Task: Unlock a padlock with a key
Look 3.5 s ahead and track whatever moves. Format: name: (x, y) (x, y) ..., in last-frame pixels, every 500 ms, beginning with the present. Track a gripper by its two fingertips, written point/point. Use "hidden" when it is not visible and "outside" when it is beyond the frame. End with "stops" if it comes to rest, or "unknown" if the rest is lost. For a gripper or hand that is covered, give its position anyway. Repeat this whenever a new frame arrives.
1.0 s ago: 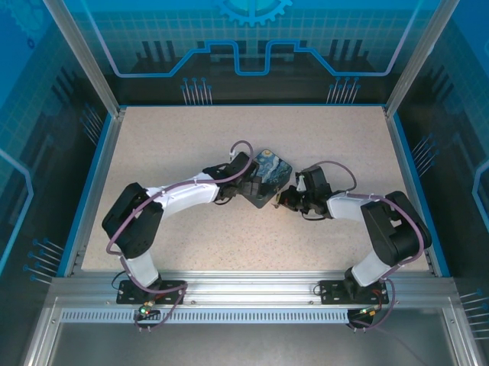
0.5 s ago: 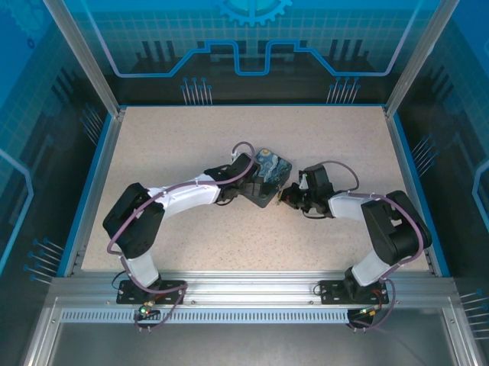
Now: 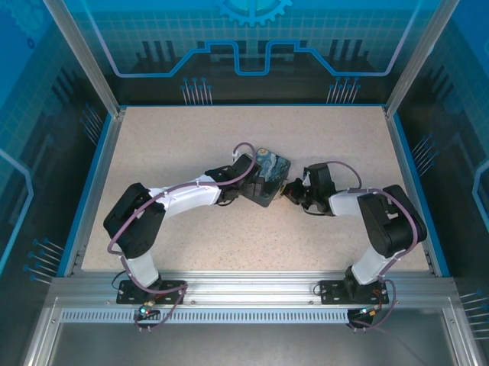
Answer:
small padlock with key: (284, 190) (292, 187) (319, 185) (322, 189) stops
robot's left gripper: (229, 176)/(255, 181) (229, 176)/(255, 181) (230, 175)/(256, 181) (224, 164)/(252, 168) (169, 162)/(199, 159) (143, 178)/(172, 173) (147, 174)/(174, 170) (153, 171)/(179, 169)
robot's right gripper: (284, 191)/(284, 191) (293, 190)/(293, 190) (320, 188)/(321, 190) (327, 184)/(338, 204) (340, 174)/(358, 193) (343, 175)/(370, 188) (339, 179)/(366, 186) (323, 170)/(349, 171)

